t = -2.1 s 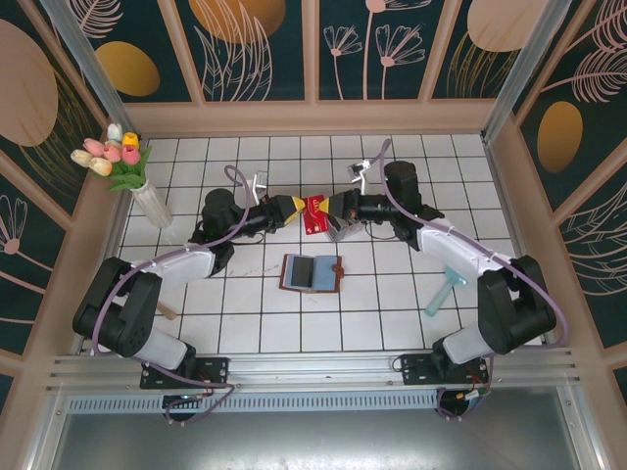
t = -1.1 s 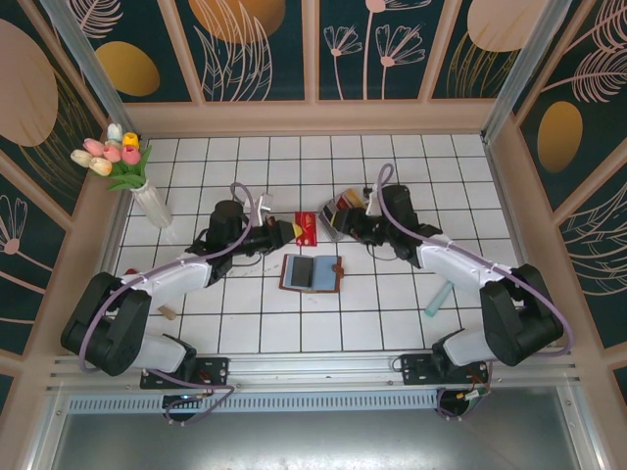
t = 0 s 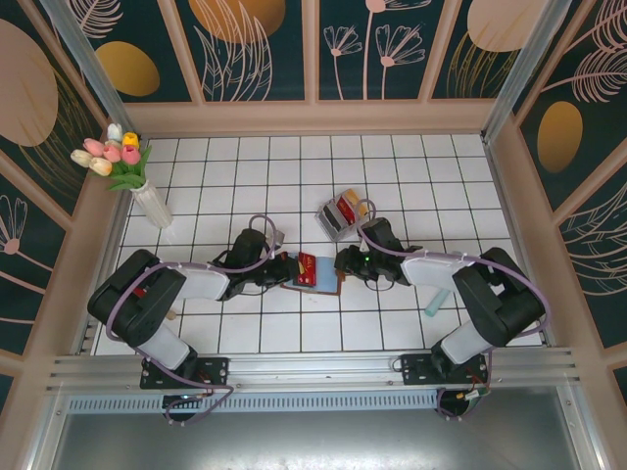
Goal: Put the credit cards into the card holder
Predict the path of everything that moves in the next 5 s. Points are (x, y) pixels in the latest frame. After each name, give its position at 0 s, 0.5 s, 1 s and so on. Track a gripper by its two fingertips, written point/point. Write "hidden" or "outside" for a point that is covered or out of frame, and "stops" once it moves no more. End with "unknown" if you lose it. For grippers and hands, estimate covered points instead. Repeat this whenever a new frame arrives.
red VIP card: (307, 269) (312, 270) (315, 273) (323, 274) (320, 275) (320, 274) (321, 276) stops
robot's left gripper: (302, 270)/(302, 270) (307, 272)/(308, 271) (310, 275)/(310, 274) (323, 277)/(326, 276) (314, 274)/(322, 272) (313, 274)/(316, 273) (314, 275)/(314, 275) (319, 277)/(320, 276) (311, 274)/(321, 270) (289, 261)/(300, 256) (279, 278)/(295, 272)
robot's right gripper: (337, 264)/(346, 267) (338, 266)/(345, 268) (338, 266)/(344, 268) (337, 265)/(343, 268) (337, 265)/(343, 268) (337, 265)/(343, 268) (336, 266)/(342, 268) (336, 266)/(341, 269) (338, 261)/(348, 265) (317, 254)/(319, 255) (309, 275)/(309, 275)

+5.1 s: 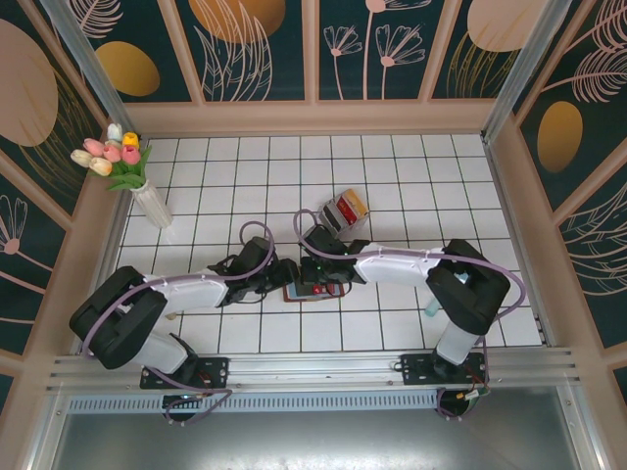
robot's left gripper: (281, 278)/(296, 272) (291, 275)/(292, 274) (292, 274)/(293, 273) (296, 267)/(297, 267) (302, 268)/(305, 267) (304, 269)/(304, 269) (301, 268)/(303, 267) (301, 267)/(302, 266) (297, 267)/(297, 267) (294, 264)/(296, 263) (280, 270)/(292, 265)
robot's right gripper: (308, 275)/(308, 275) (313, 281)/(313, 281) (323, 281)/(324, 281) (318, 263)/(321, 263) (317, 270)/(319, 270) (312, 263)/(321, 264) (308, 264)/(320, 267) (306, 264)/(318, 267) (310, 268)/(321, 270) (324, 258)/(337, 260) (340, 203)/(353, 203)

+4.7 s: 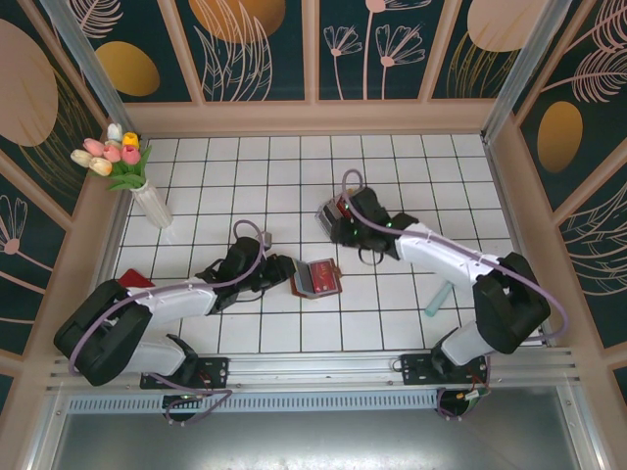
red card with black stripe: (346, 211) (346, 211) (344, 213) (332, 217) (317, 232) (300, 257) (299, 262) (299, 263) hidden hidden hidden
robot's left gripper: (290, 269)/(295, 266) (274, 266)/(288, 260) (267, 262)/(283, 255) (268, 263)/(285, 256) (277, 271)/(286, 266) (283, 272)/(286, 270) (283, 275)/(291, 271) (288, 275)/(291, 274) (291, 273)/(292, 272) stops
robot's right gripper: (337, 233)/(350, 235) (338, 205)/(350, 204) (340, 208)/(344, 207) (345, 195)/(345, 195) (319, 239)/(319, 239) (304, 248)/(304, 248) (303, 254)/(304, 254) (303, 254)/(304, 254) (304, 257)/(304, 257) (309, 255)/(309, 255) (300, 254)/(300, 254)

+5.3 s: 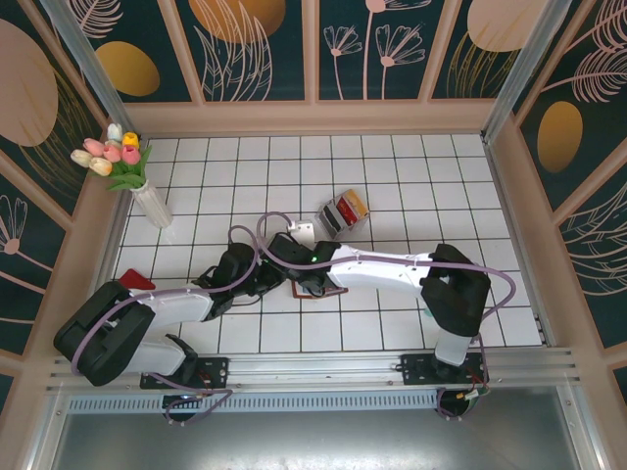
robot's right gripper: (299, 258)/(300, 258) (295, 251)/(295, 251) (298, 253)/(299, 252) (300, 256)/(300, 256) (308, 258)/(308, 258) (341, 263)/(341, 263) (326, 248)/(326, 248) (301, 251)/(301, 251) (303, 247)/(303, 247) (304, 249)/(305, 249) (307, 258)/(308, 258)

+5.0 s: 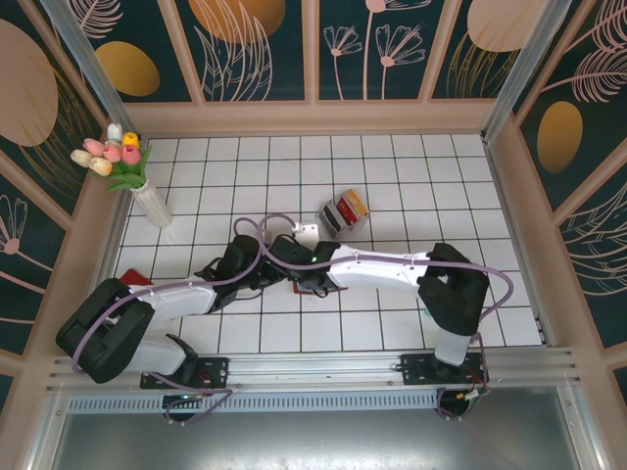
red card with black stripe: hidden hidden (319, 270) (318, 270) (316, 272) (318, 273) (318, 273) (313, 274) (307, 276) stops
robot's left gripper: (292, 265)/(293, 265) (288, 268)/(289, 268) (281, 272)/(284, 271) stops
robot's right gripper: (307, 258)/(307, 258) (327, 260)/(327, 260) (325, 259)/(325, 259) (325, 262)/(325, 262) (319, 265)/(319, 265) (324, 267)/(324, 267) (322, 268)/(322, 269) (320, 269)/(320, 269) (314, 272)/(314, 272) (306, 271)/(311, 273) (308, 277)/(309, 277)

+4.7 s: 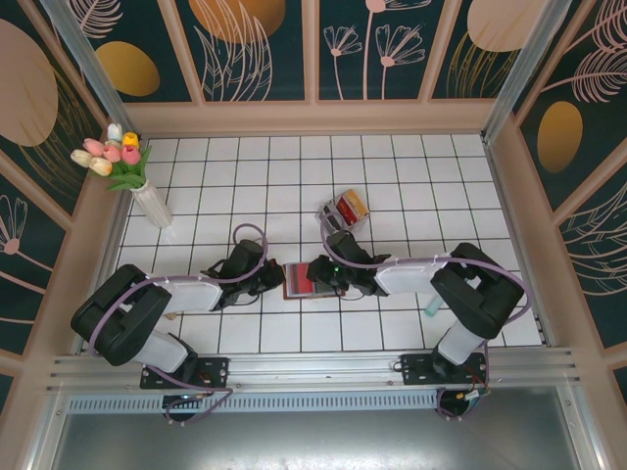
robot's left gripper: (282, 275)/(283, 274) (283, 275)/(284, 275) (283, 274)/(284, 273) (277, 274)/(283, 272) (273, 247)/(287, 243) (306, 224)/(321, 218) (318, 226)/(333, 220) (319, 229)/(332, 223) (319, 230)/(331, 224) (320, 224)/(334, 218) (322, 225)/(336, 219)
robot's right gripper: (310, 273)/(315, 275) (303, 274)/(306, 275) (317, 274)/(319, 274) (327, 251)/(334, 251) (360, 190)/(372, 190) (359, 197)/(372, 195) (357, 201)/(371, 199) (359, 200)/(372, 198) stops

